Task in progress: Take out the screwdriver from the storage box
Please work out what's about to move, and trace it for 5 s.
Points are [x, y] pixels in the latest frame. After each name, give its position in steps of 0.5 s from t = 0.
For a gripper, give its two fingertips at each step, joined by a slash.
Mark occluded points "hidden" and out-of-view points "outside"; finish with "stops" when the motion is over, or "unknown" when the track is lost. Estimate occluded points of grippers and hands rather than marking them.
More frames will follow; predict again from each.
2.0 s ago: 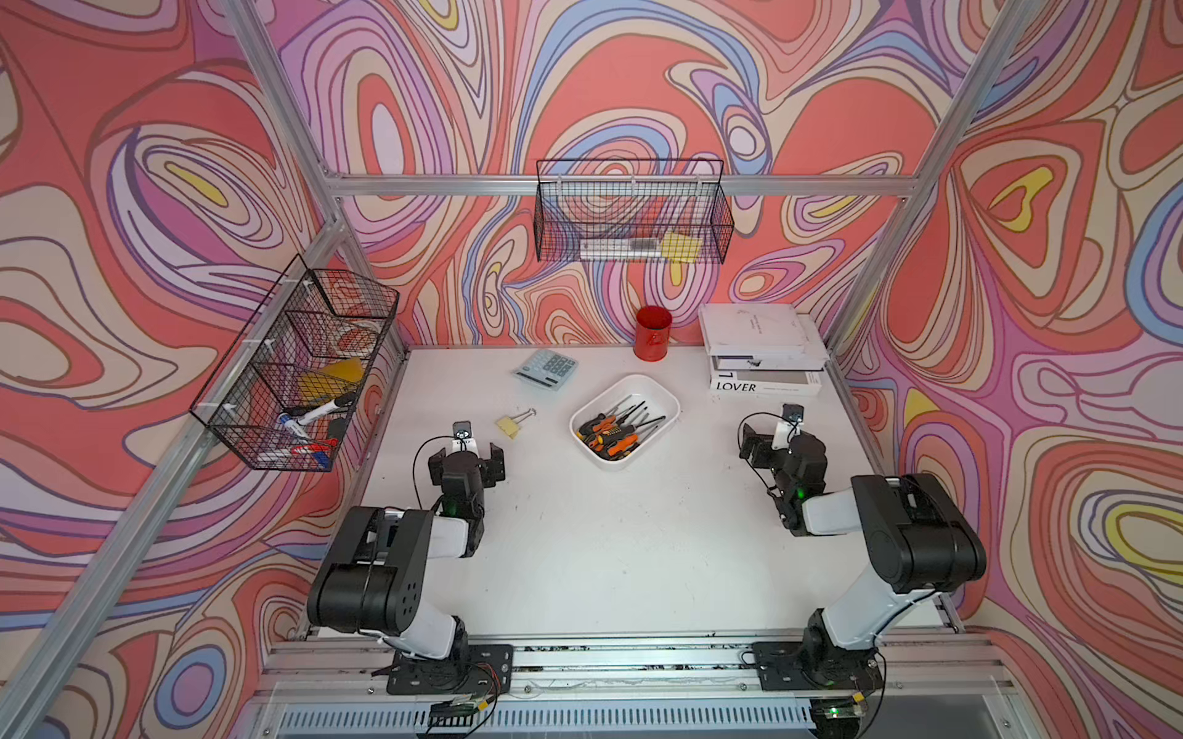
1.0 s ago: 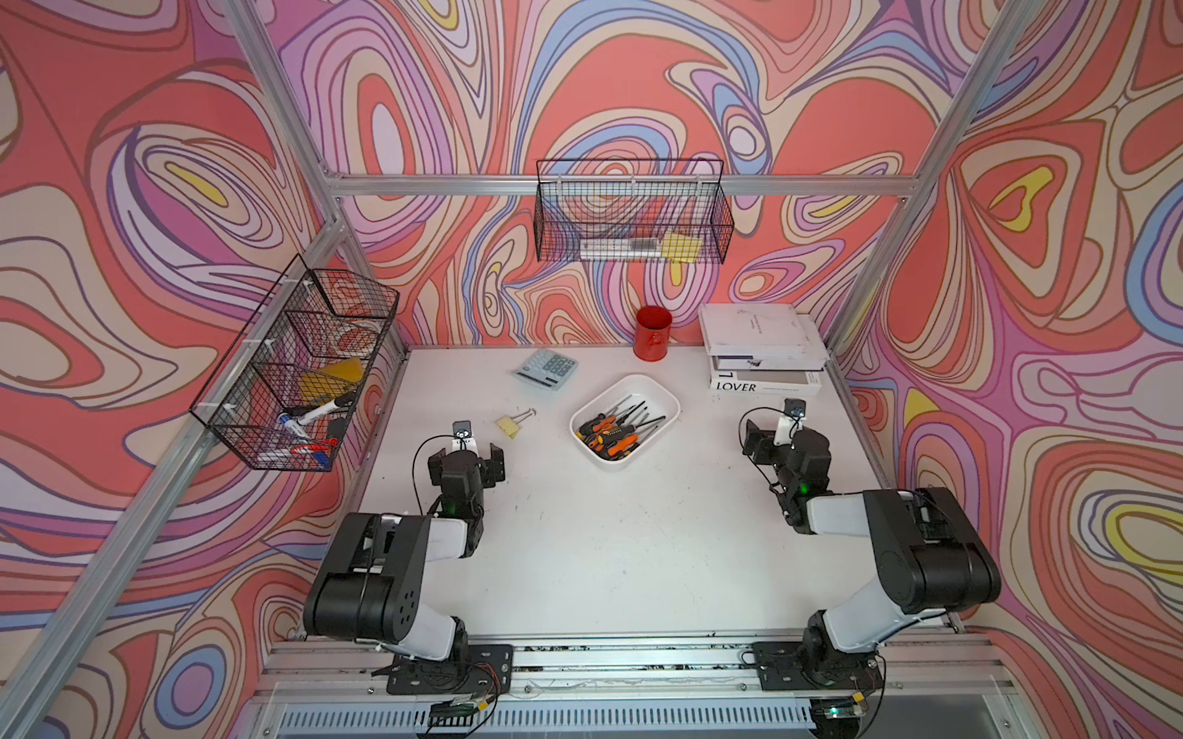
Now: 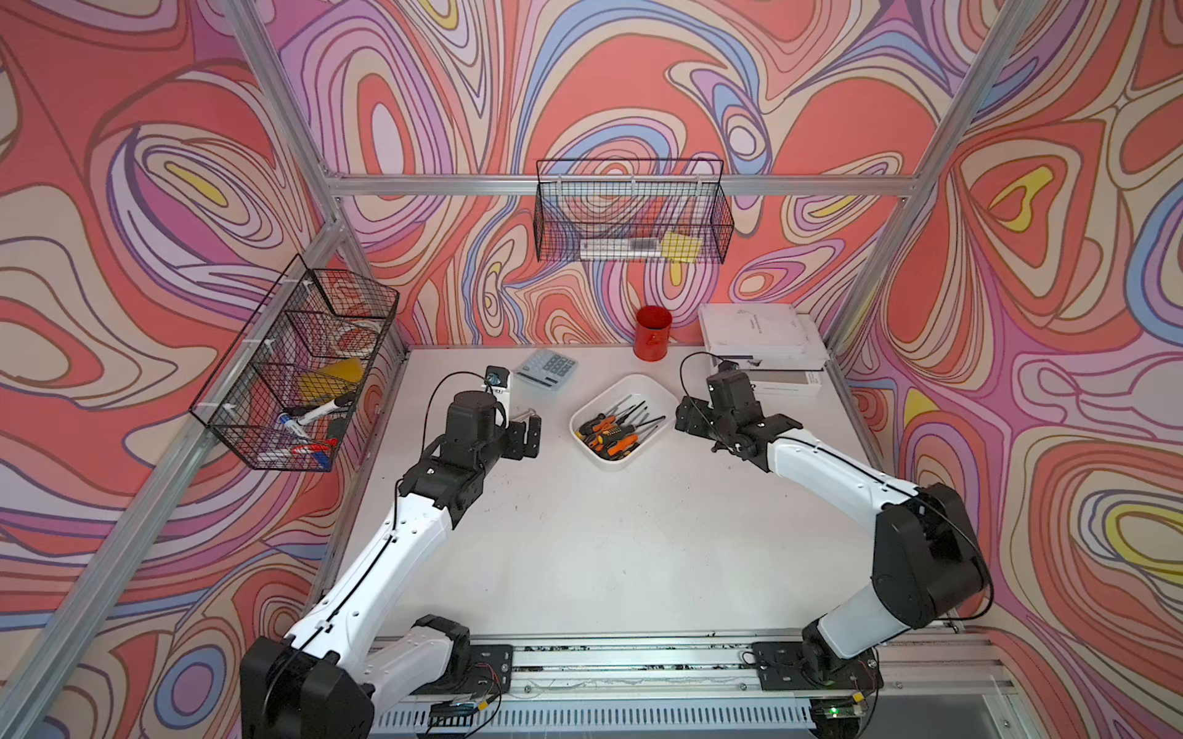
white storage box: [623, 419] [623, 419] [623, 419] [624, 426] [625, 443] [627, 456] stops
black screwdriver with yellow end: [617, 429] [617, 429] [617, 429] [621, 436] [630, 454] [638, 469] stops
large orange and black screwdriver: [632, 438] [632, 438] [632, 438] [635, 443] [640, 455] [645, 466] stops
small orange and black screwdriver: [612, 423] [612, 423] [612, 423] [614, 432] [619, 456] [623, 475] stops
robot's left gripper: [489, 411]/[537, 419] [500, 425]/[547, 432] [500, 429]/[547, 437] [501, 433]/[547, 441] [483, 428]/[532, 428] [533, 445]/[577, 446] [572, 449]/[610, 445] [574, 460]/[597, 457] [583, 457]/[593, 455] stops
robot's right gripper: [677, 410]/[711, 420] [650, 422]/[676, 435] [645, 425]/[662, 434] [655, 434]/[658, 435] [655, 438]/[657, 438] [650, 442]/[652, 442] [650, 443]/[652, 443] [651, 443]/[653, 443] [652, 445]/[654, 444] [652, 446]/[654, 445] [642, 439]/[670, 436]

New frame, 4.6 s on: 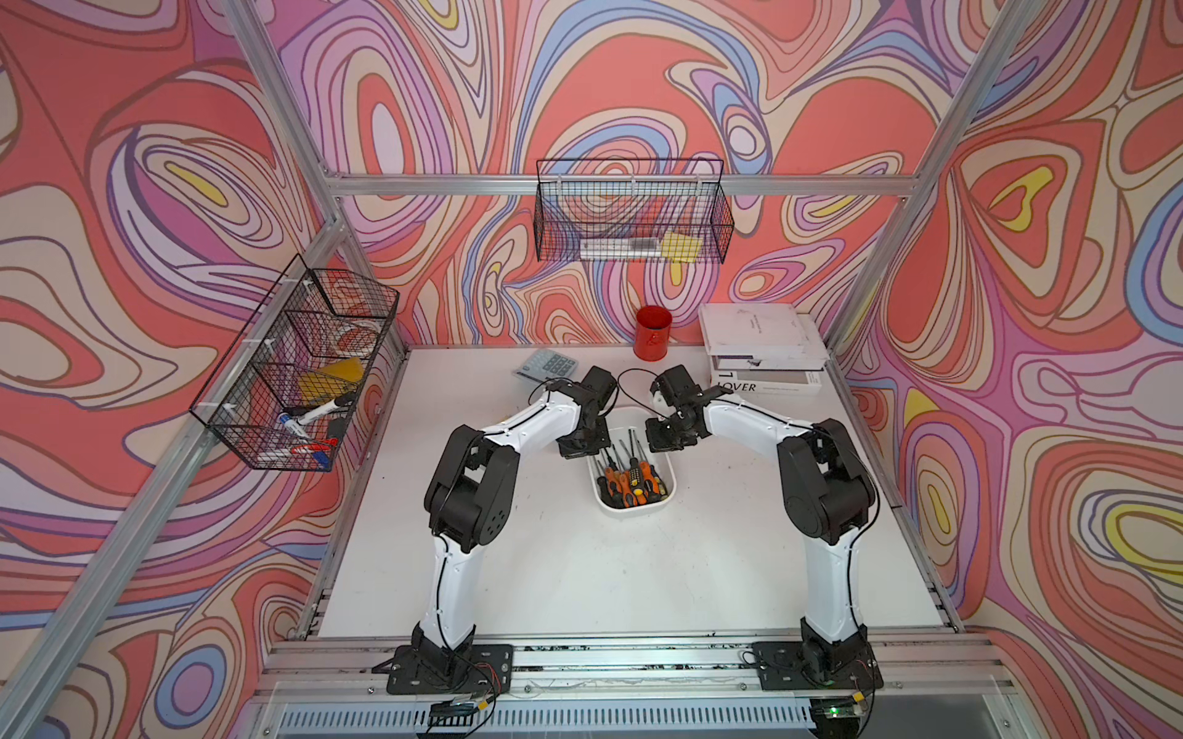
white storage box: [628, 458] [622, 458] [615, 457] stops
small orange and black screwdriver: [625, 479] [619, 476] [612, 474] stops
robot's left gripper: [587, 453]/[589, 452] [581, 456]/[583, 455] [569, 441]/[572, 440] stops
robot's right gripper: [651, 446]/[654, 446] [643, 431]/[672, 428] [642, 422]/[672, 418] [622, 458]/[651, 455] [606, 477]/[633, 477] [612, 468]/[632, 468] [609, 467]/[638, 466] [609, 464]/[631, 464] [614, 461]/[633, 460] [610, 461]/[641, 461] [611, 453]/[633, 453]

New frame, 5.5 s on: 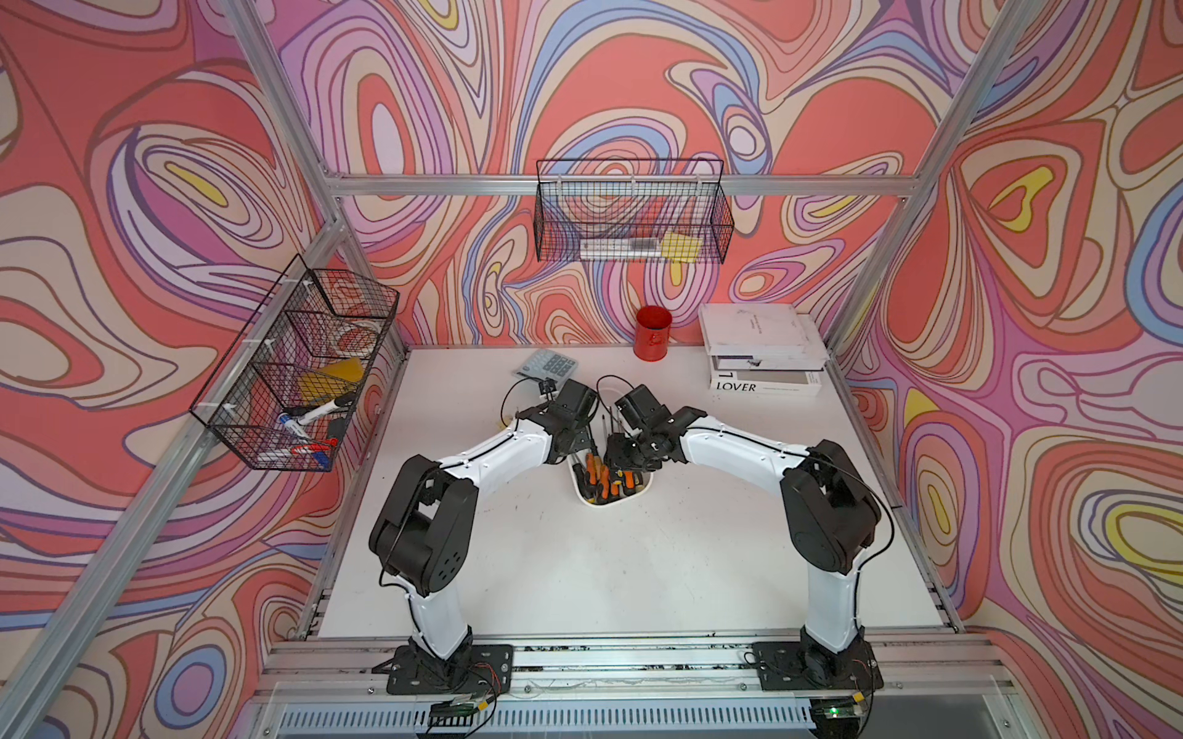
black screwdriver with yellow end: [623, 467] [623, 467] [623, 467] [624, 467] [626, 467] [625, 467] [624, 467] [630, 463] [654, 442] [697, 434] [699, 461]
robot's right gripper: [605, 461]/[626, 463] [606, 461]/[624, 461] [601, 461]/[620, 462] [602, 462]/[621, 462] [608, 462]/[626, 460] [602, 466]/[618, 465] [604, 468]/[614, 467] [615, 463]/[626, 463] [628, 443]/[639, 443] [691, 440]/[703, 442] [690, 480]/[701, 481]

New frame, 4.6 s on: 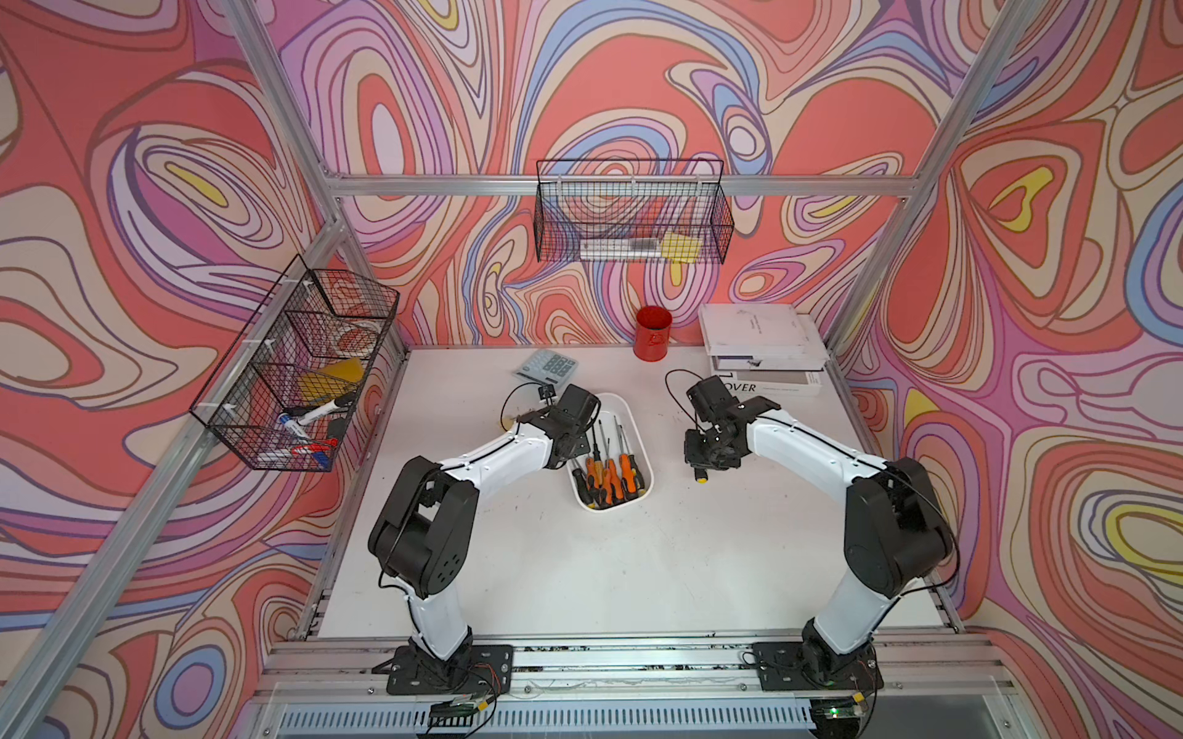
robot's right gripper: [693, 460]/[704, 461] [690, 480]/[701, 481] [682, 476]/[710, 478] [667, 438]/[699, 439] [615, 461]/[642, 457] [608, 477]/[634, 474] [610, 483]/[634, 481] [621, 469]/[623, 469] [617, 470]/[634, 468] [611, 483]/[632, 480] [617, 484]/[628, 482]

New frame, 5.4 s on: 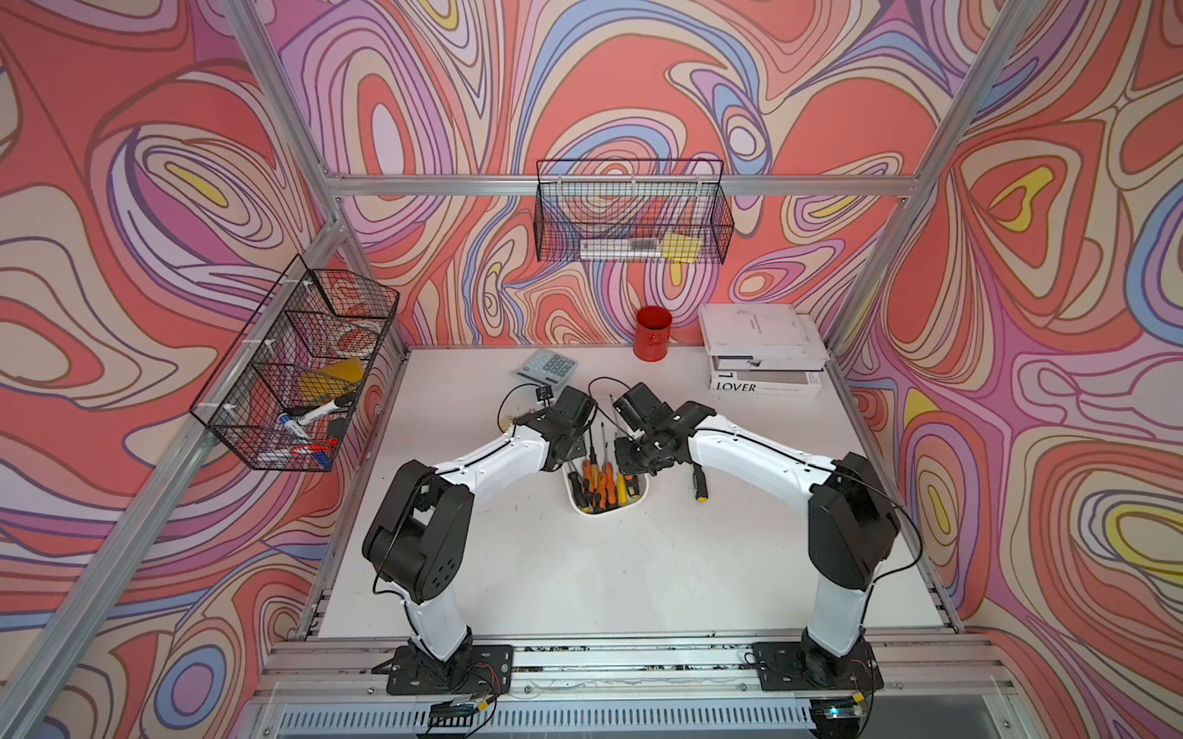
large orange and black screwdriver: [625, 456] [654, 433] [670, 467] stops
robot's right gripper: [621, 464]/[633, 462] [668, 439]/[680, 439] [665, 481]/[677, 481] [657, 480]/[684, 479] [635, 430]/[668, 427] [602, 469]/[632, 466] [592, 482]/[620, 482] [593, 488]/[616, 487] [599, 483]/[615, 483] [608, 477]/[625, 476] [596, 477]/[618, 476]

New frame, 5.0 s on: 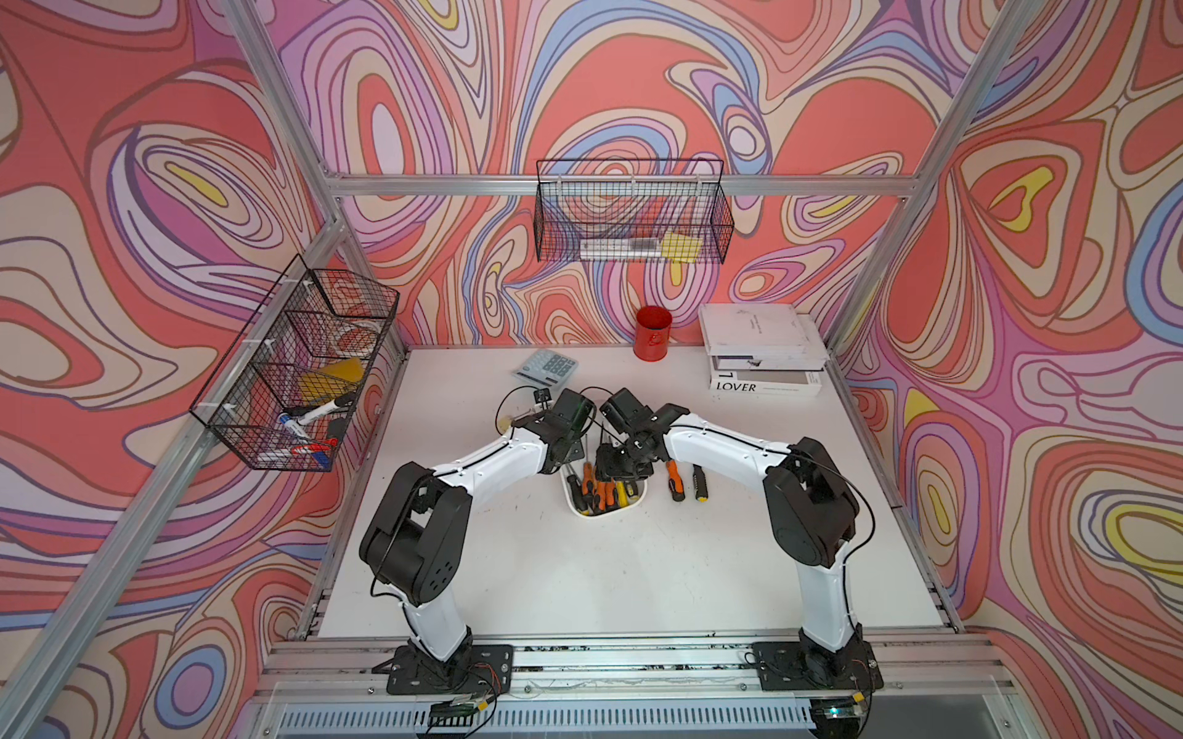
small orange and black screwdriver: [608, 480] [606, 480] [605, 480] [608, 478] [621, 471] [658, 454] [722, 462] [718, 478] stops
robot's right gripper: [596, 477]/[618, 476] [591, 487]/[609, 488] [590, 488]/[609, 490] [600, 483]/[606, 483] [610, 473]/[616, 472] [663, 432]/[670, 432] [718, 454]/[725, 454] [714, 473]/[720, 473] [706, 472]/[723, 473] [705, 444]/[730, 445] [638, 432]/[663, 431]

